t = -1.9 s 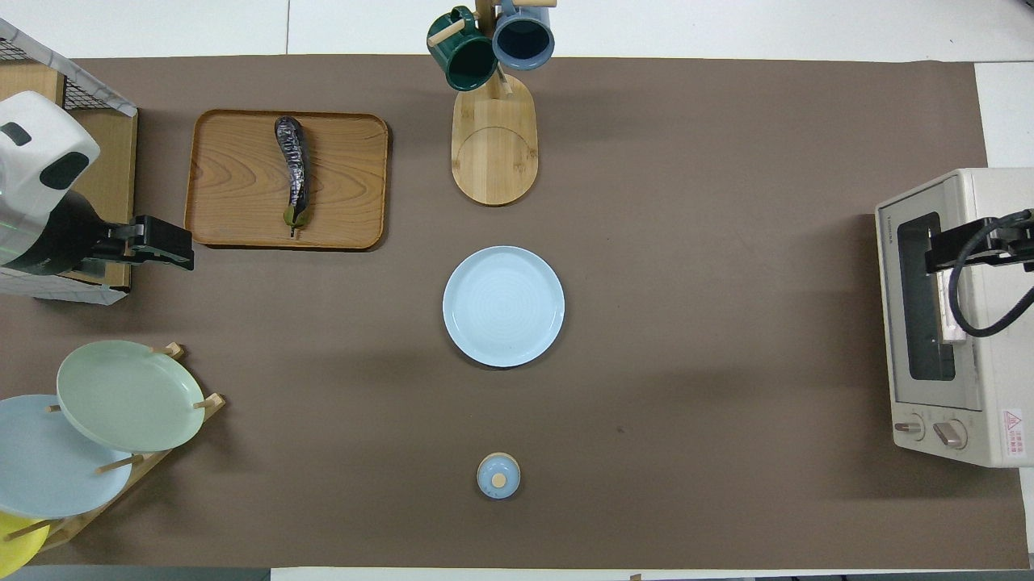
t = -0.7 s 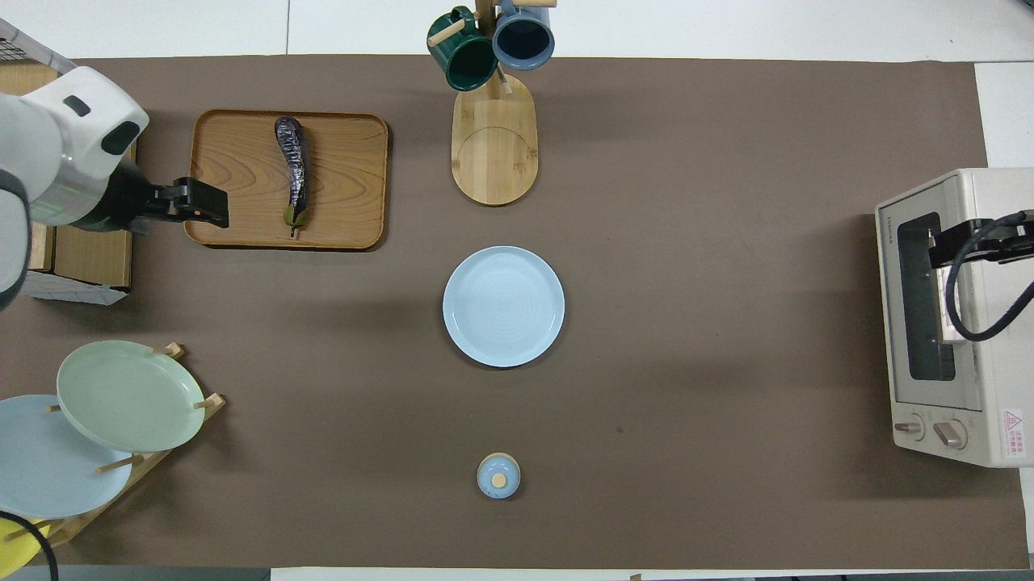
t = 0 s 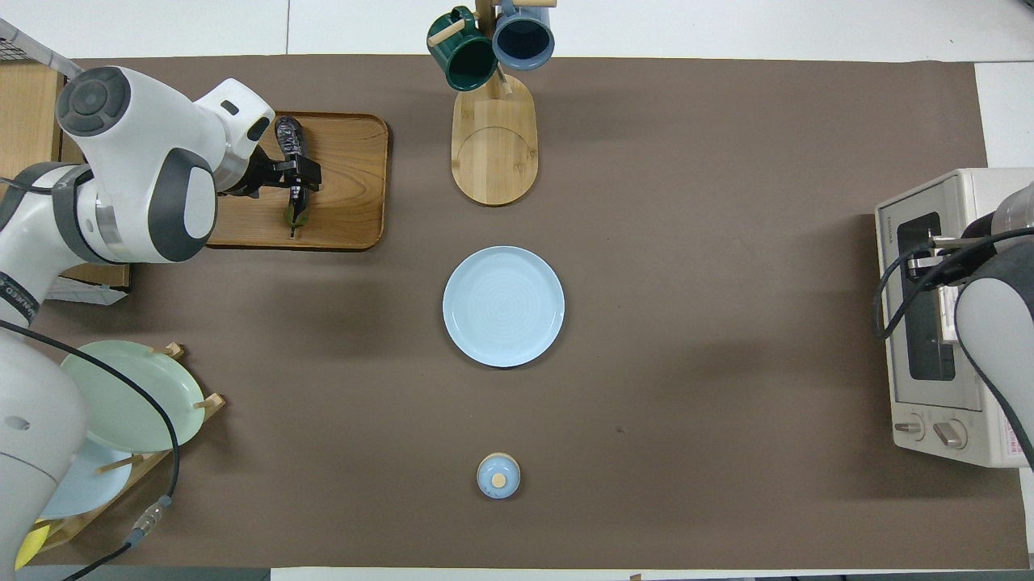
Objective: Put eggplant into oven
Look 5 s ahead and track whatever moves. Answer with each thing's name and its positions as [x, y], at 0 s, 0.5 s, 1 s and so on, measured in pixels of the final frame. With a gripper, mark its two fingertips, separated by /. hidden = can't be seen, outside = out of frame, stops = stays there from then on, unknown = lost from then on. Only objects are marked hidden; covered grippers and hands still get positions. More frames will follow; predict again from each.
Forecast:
dark purple eggplant: [294, 173] [294, 173] [294, 173] [302, 171] [370, 218] [458, 275] [489, 293] [512, 302] [519, 305] hidden [519, 305]
oven door with glass window: [927, 295] [927, 295] [927, 295] [887, 297] [857, 299] [844, 301] stops
robot's left gripper: [309, 181]/[254, 189] [321, 181]/[268, 188] [325, 190]/[286, 195] [314, 188]/[298, 190] [378, 230]/[360, 233] [481, 288]/[463, 291] [509, 310]/[492, 312] [521, 310]/[487, 314] [423, 259]/[360, 266] [240, 220]/[171, 225] [195, 229]/[120, 231]
robot's right gripper: [923, 281]/[922, 281] [964, 287]/[963, 287] [946, 292]/[945, 292] [873, 293]/[872, 293] [798, 297]/[797, 297] [786, 298]/[785, 298] [777, 299]/[776, 299] [729, 298]/[729, 298] [662, 284]/[660, 284] [480, 289]/[471, 288] [459, 298]/[436, 296]

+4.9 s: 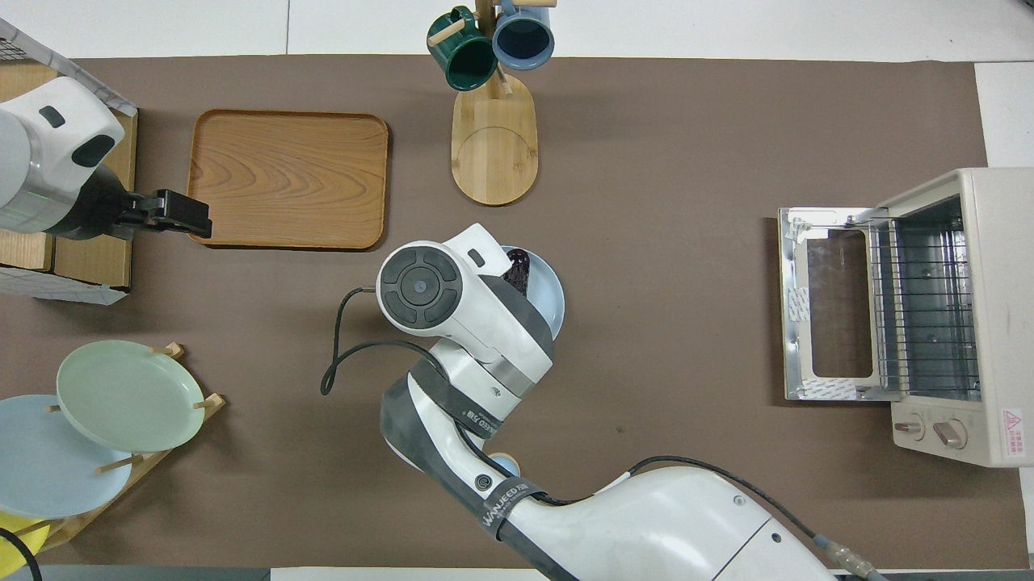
dark purple eggplant: [519, 305] [519, 310] [519, 332] [513, 328] [554, 312] [674, 295] hidden hidden hidden hidden hidden
light blue plate: [504, 305] [505, 309] [510, 329] [516, 331] [559, 316] [677, 307] hidden hidden hidden hidden hidden
robot's left gripper: [202, 225]/[129, 228] [169, 254]/[88, 255] [153, 262]/[71, 265] [121, 252]/[32, 255] stops
robot's right gripper: [458, 296]/[436, 294] [461, 322]/[439, 321] [454, 329]/[448, 329] [458, 330]/[456, 330] [497, 321]/[495, 321] [616, 291]/[614, 292] [736, 304]/[734, 304] [852, 296]/[850, 296] [867, 304]/[865, 305] [887, 297]/[853, 303] [806, 279]/[805, 279]

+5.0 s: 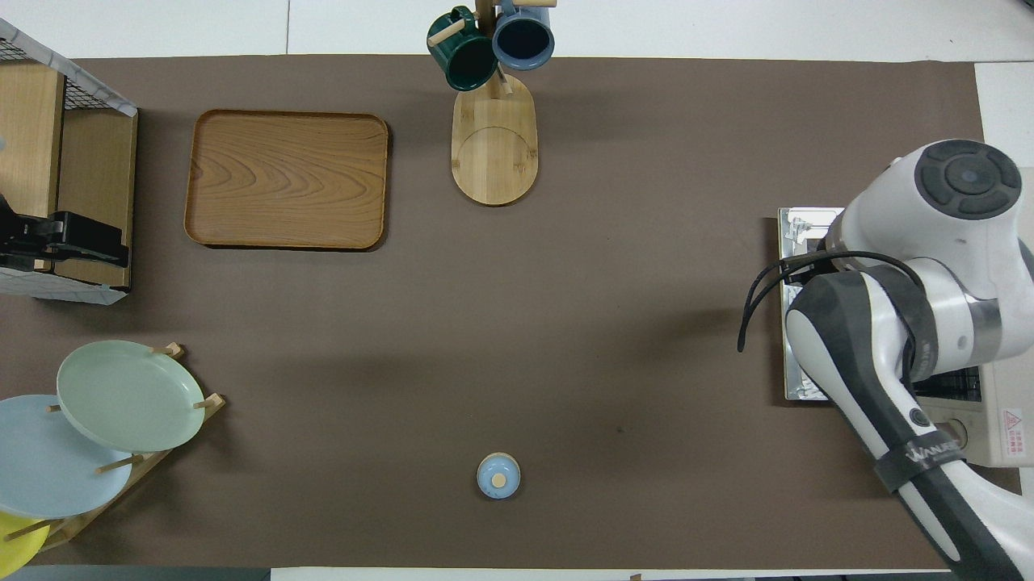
light blue plate: hidden [929, 295] [929, 295] [929, 295] hidden hidden hidden [956, 295] stops
oven door with glass window: [837, 303] [837, 303] [837, 303] [837, 303] [875, 298] [922, 296] stops
robot's right gripper: [811, 279]/[810, 279] [766, 289]/[766, 289] [773, 292]/[772, 292] [777, 291]/[776, 291] [840, 282]/[839, 282] [922, 286]/[921, 287] [1000, 290]/[972, 295] [986, 278]/[944, 284] [1008, 279]/[916, 291] [1015, 272]/[922, 282] [1029, 269]/[936, 277]

